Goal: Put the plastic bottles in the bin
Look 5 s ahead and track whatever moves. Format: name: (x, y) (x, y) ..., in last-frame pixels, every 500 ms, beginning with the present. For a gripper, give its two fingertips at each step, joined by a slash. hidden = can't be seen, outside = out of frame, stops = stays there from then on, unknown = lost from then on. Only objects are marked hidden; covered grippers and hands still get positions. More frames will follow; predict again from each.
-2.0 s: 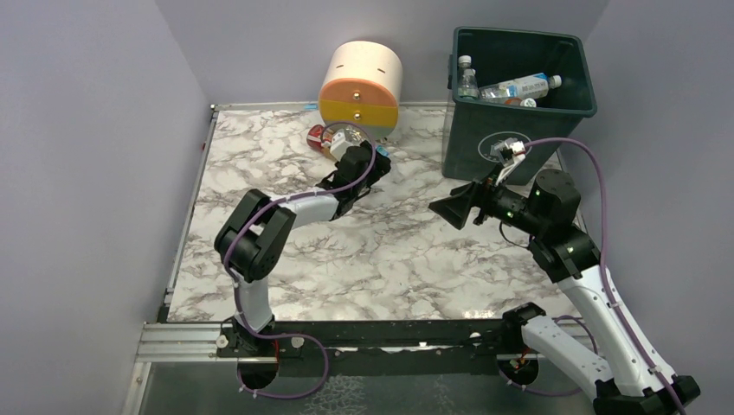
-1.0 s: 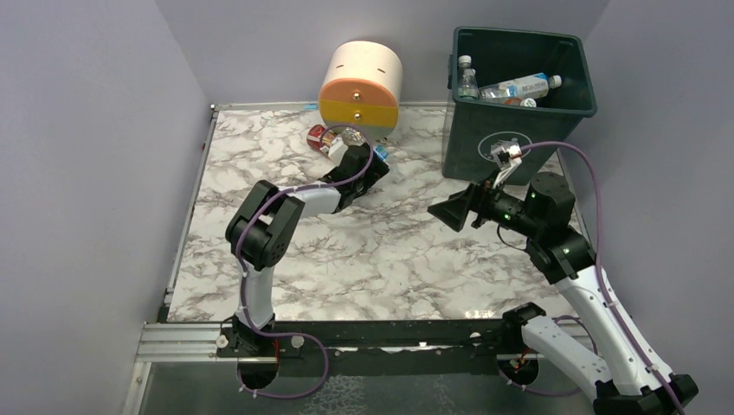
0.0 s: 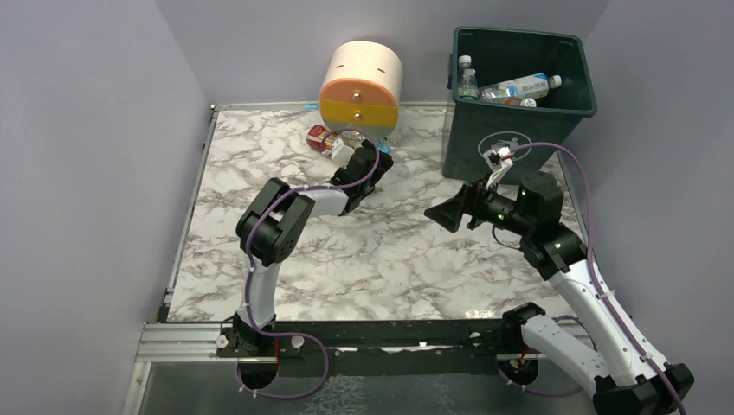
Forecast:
clear bottle with blue label: (369, 143) (372, 143) (372, 143) (372, 145) (371, 154) (377, 163) (388, 168) (392, 177) (388, 186) (386, 191) (385, 193)
robot's left gripper: (370, 175)/(389, 156) (378, 165)/(396, 146) (377, 166)/(394, 146) (379, 165)/(392, 148) (377, 169)/(387, 156) (382, 184)/(394, 175) (391, 191)/(405, 187) (395, 194)/(406, 195) (390, 207)/(400, 212) stops
robot's right gripper: (426, 209)/(445, 201) (427, 210)/(445, 201) (428, 210)/(446, 201) (428, 212)/(446, 203) (428, 213)/(446, 204) (429, 214)/(447, 204) (429, 215)/(447, 205) (426, 207)/(445, 199) (419, 185)/(436, 177) (407, 168)/(420, 162) (397, 158)/(406, 154)

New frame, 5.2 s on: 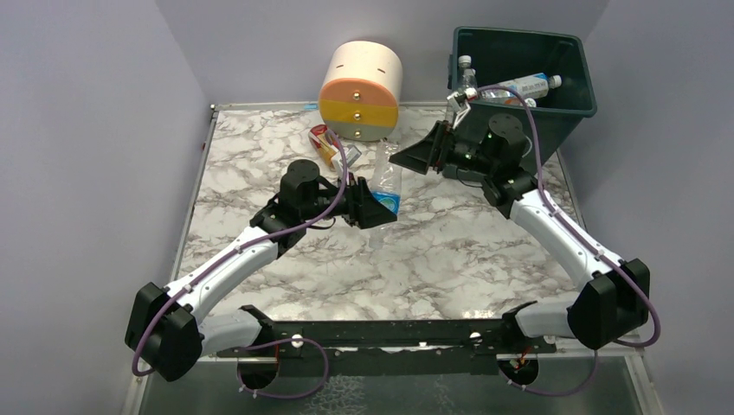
clear bottle with blue label: (385, 193) (385, 193) (385, 193) (383, 194) (386, 183) (407, 148) (440, 105) (461, 80) (478, 60) (499, 47) (524, 40)
robot's left gripper: (388, 211)/(397, 216) (388, 211)/(397, 216) (388, 211)/(397, 217) (384, 215)/(399, 224) (374, 206)/(392, 217) (367, 204)/(387, 216) stops
robot's right gripper: (391, 158)/(399, 154) (379, 161)/(386, 157) (376, 161)/(381, 158) (375, 162)/(379, 159) (376, 152)/(383, 148) (407, 114)/(417, 111) (445, 70)/(454, 70) (474, 43)/(481, 46) (503, 18)/(508, 22) (533, 12)/(540, 21) (559, 11)/(569, 24)

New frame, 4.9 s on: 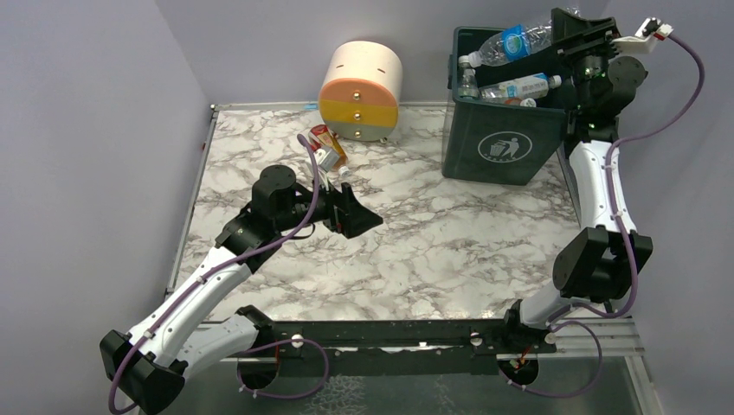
clear bottle with blue label: (520, 40) (524, 61) (517, 88) stops
robot's left gripper: (363, 206)/(383, 219) (362, 206)/(382, 219) (362, 206)/(382, 219) (362, 208)/(383, 219) (358, 209)/(380, 217) (350, 222)/(372, 228) (342, 223)/(364, 226) (338, 227)/(359, 227) (340, 234)/(362, 233) (344, 232)/(366, 231) (335, 225)/(358, 219)
robot's right gripper: (558, 10)/(566, 22) (556, 17)/(569, 32) (550, 20)/(565, 36) (524, 34)/(541, 47) (472, 67)/(490, 66) (447, 144)/(460, 133) (439, 187)/(449, 180) (434, 207)/(442, 202) (425, 219)/(432, 215) (410, 228)/(418, 226) (396, 236)/(405, 236)

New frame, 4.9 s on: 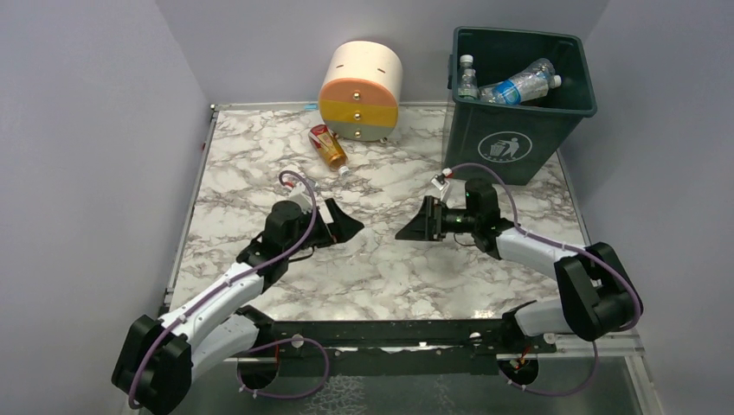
amber bottle with red label: (328, 148) (328, 148) (331, 148) (331, 148) (329, 148) (329, 150) (330, 151) (330, 151) (328, 151) (327, 154) (324, 167)
robot's left gripper: (340, 228)/(363, 224) (327, 198)/(351, 189) (316, 176)/(343, 165) (314, 173)/(340, 161) (315, 168)/(341, 156) (316, 158)/(342, 147) (316, 152)/(343, 142) (315, 153)/(342, 144) (316, 161)/(342, 152) (319, 163)/(339, 156) (315, 176)/(335, 170)

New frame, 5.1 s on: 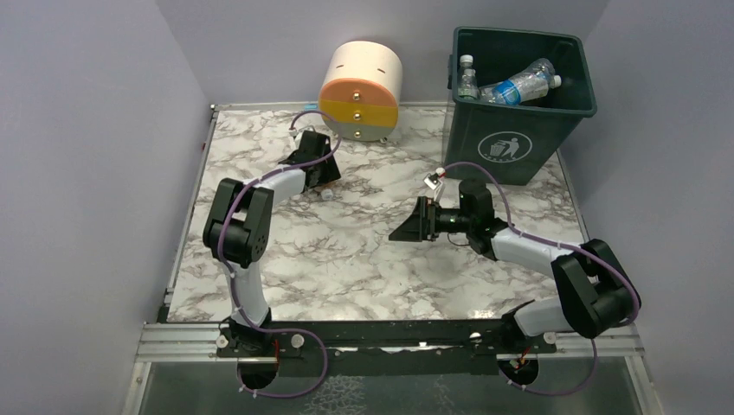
amber bottle with red label: (323, 170) (325, 170) (322, 172) (333, 184) (335, 196) (335, 207) (335, 207) (336, 208) (344, 211) (345, 212) (343, 217)
robot's left gripper: (314, 181)/(334, 174) (320, 179)/(341, 174) (320, 186)/(341, 182) (330, 196)/(349, 195) (333, 208)/(350, 208) (331, 220)/(349, 220) (330, 218)/(348, 220) (329, 220)/(349, 221) (334, 220)/(356, 223) (336, 221)/(358, 225) (334, 227)/(356, 231)
robot's right gripper: (390, 237)/(398, 236) (396, 242)/(402, 238) (402, 247)/(409, 242) (402, 241)/(408, 235) (392, 221)/(397, 218) (380, 189)/(391, 189) (385, 157)/(399, 164) (379, 148)/(391, 158) (354, 161)/(367, 171) (350, 172)/(364, 183) (346, 182)/(359, 193)

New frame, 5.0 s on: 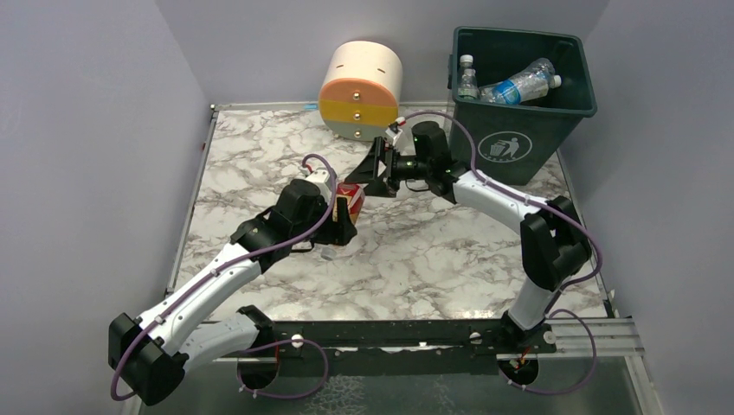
clear bottle with blue label: (515, 87) (515, 87) (515, 87) (515, 87) (515, 87) (515, 87) (515, 87) (518, 87) (536, 84) (554, 82) (567, 80)
amber bottle with red label: (343, 217) (343, 213) (342, 211) (342, 211) (342, 210) (342, 210) (342, 210) (347, 203) (376, 165) (405, 127) (428, 102)
dark green bin: (517, 103) (517, 103) (517, 103) (517, 103) (517, 103) (517, 103) (517, 103) (520, 103) (533, 103) (547, 102) (556, 101)
robot's left gripper: (334, 227)/(356, 231) (333, 224)/(355, 229) (333, 222)/(355, 226) (333, 220)/(356, 224) (332, 219)/(358, 224) (330, 216)/(361, 221) (321, 207)/(353, 212) (306, 198)/(338, 204) (302, 194)/(333, 200) stops
robot's right gripper: (345, 182)/(359, 193) (344, 190)/(358, 202) (343, 189)/(354, 204) (344, 189)/(351, 204) (345, 190)/(350, 202) (345, 191)/(350, 202) (344, 192)/(350, 203) (344, 185)/(350, 196) (357, 148)/(362, 159) (403, 108)/(405, 120) (444, 82)/(442, 97)

